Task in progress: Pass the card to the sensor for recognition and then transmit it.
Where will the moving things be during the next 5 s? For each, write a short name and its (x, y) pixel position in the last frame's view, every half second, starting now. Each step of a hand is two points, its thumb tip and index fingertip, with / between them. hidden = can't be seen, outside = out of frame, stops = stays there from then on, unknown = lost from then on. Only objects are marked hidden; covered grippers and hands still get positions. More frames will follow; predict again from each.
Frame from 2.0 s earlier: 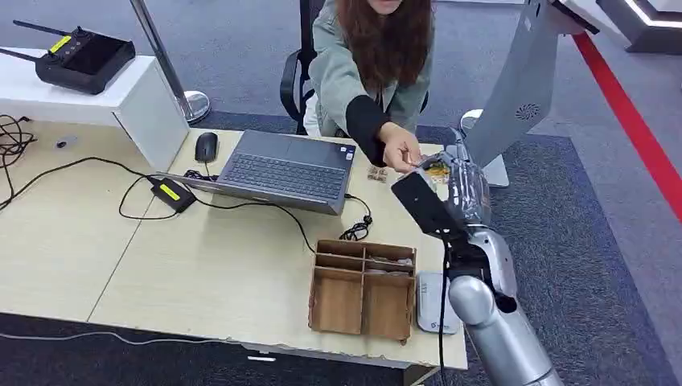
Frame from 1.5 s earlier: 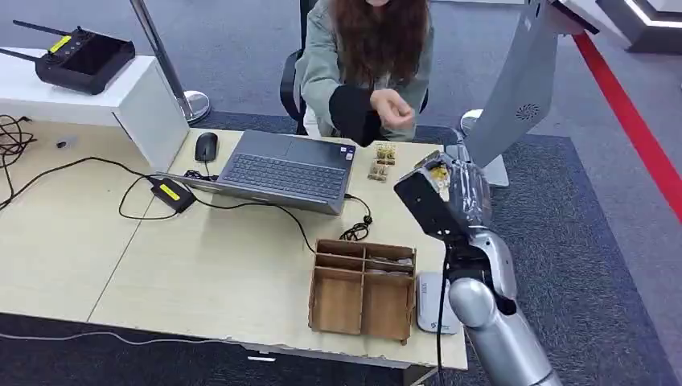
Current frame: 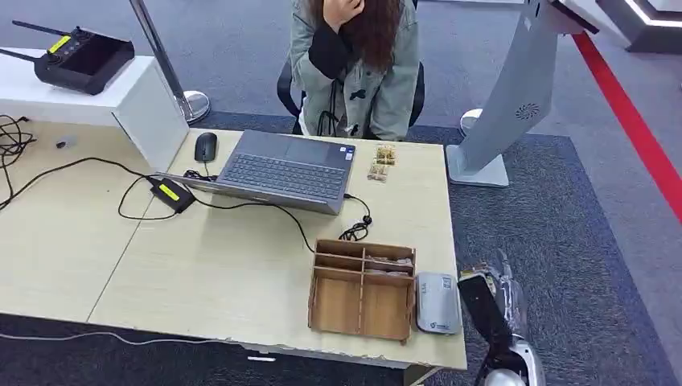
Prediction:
yellow picture card: (476, 276) (472, 283) (470, 277) (459, 280) (453, 287) (455, 287) hidden hidden hidden (460, 288) (521, 241)
five-fingered robot hand: (475, 284)/(469, 272) (471, 288)/(465, 278) (470, 284)/(465, 273) (459, 286)/(455, 276) (451, 291)/(447, 282) (454, 291)/(450, 282) (454, 292)/(450, 283) (454, 293)/(450, 284) (453, 294)/(449, 285) (458, 292)/(454, 283) (519, 242)/(513, 229)
human hand on the left: (358, 3)/(361, 1) (361, 3)/(364, 1) (362, 3)/(365, 1) (340, 14)/(352, 19) (334, 133)/(338, 138) outside outside outside outside (346, 129)/(346, 136) outside
human hand on the right: outside outside outside outside outside outside outside outside outside (350, 130)/(347, 136) (381, 112)/(381, 132)

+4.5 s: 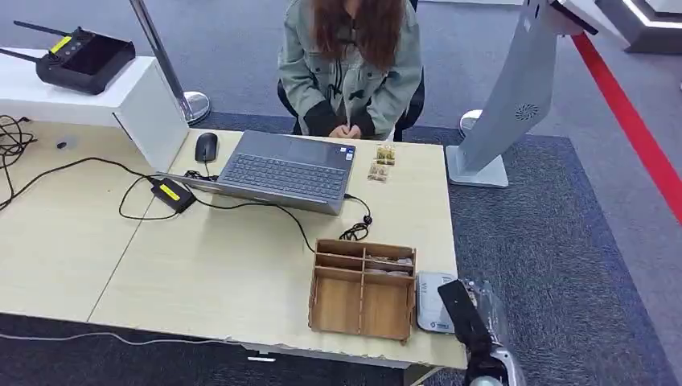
yellow picture card: (460, 288) (521, 241) (515, 150) (429, 122) (398, 133) hidden hidden (388, 152) (389, 157) (379, 161) (382, 159)
five-fingered robot hand: (458, 292)/(454, 283) (519, 242)/(513, 229) (514, 156)/(502, 145) (428, 131)/(419, 122) (395, 139)/(390, 126) (364, 154)/(401, 104) (397, 199)/(431, 127) (425, 241)/(449, 160) (417, 257)/(440, 183) (401, 263)/(426, 199) (392, 267)/(419, 205)
human hand on the right: (350, 130)/(347, 136) (381, 112)/(381, 132) (420, 110)/(460, 130) (376, 99)/(412, 120) (356, 111)/(383, 129) (377, 125)/(390, 137) (379, 135)/(392, 143) (379, 144)/(396, 151) (380, 151)/(399, 159) (370, 157)/(387, 169) (369, 157)/(376, 161)

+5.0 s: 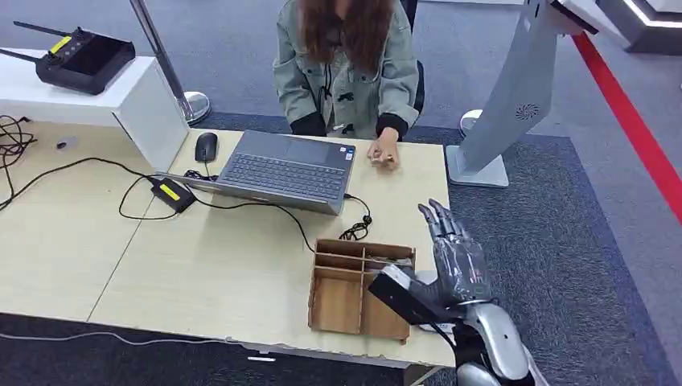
yellow picture card: (382, 159) (385, 158) (388, 165) (391, 170) stops
five-fingered robot hand: (392, 267)/(419, 205) (386, 266)/(408, 218) (382, 267)/(397, 227) (378, 268)/(385, 234) (374, 269)/(381, 242) (372, 270)/(378, 251) (373, 269)/(376, 259) stops
human hand on the right: (369, 157)/(376, 161) (372, 158)/(379, 161) (377, 163)/(388, 169) (381, 167)/(399, 176) (382, 167)/(402, 175) (371, 134)/(390, 151) (363, 28)/(371, 29) (350, 19)/(349, 16) (347, 81)/(343, 84) (345, 33)/(346, 29) (344, 5)/(349, 0)

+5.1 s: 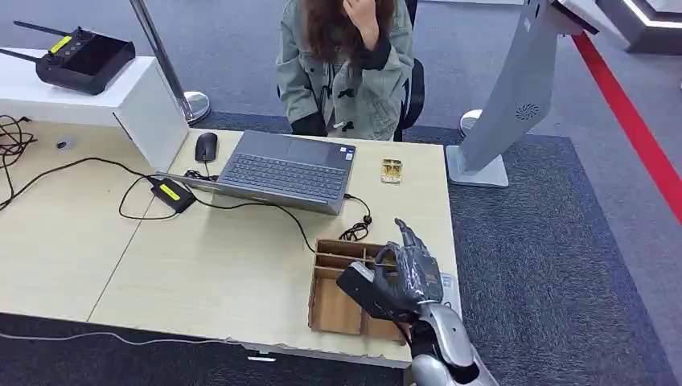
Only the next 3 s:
pale yellow picture card: (390, 261) (388, 262) (398, 233) (408, 204) (413, 181) (410, 166) (407, 151)
five-fingered robot hand: (376, 268)/(376, 261) (378, 268)/(377, 261) (394, 243)/(392, 237) (410, 218)/(406, 213) (414, 197)/(417, 185) (400, 183)/(423, 152) (386, 168)/(428, 120)
human hand on the right: (344, 4)/(350, 0) (343, 3)/(348, 0) (356, 51)/(373, 62) (369, 98)/(398, 124) (382, 130)/(415, 159) (396, 137)/(417, 155) (411, 145)/(420, 151)

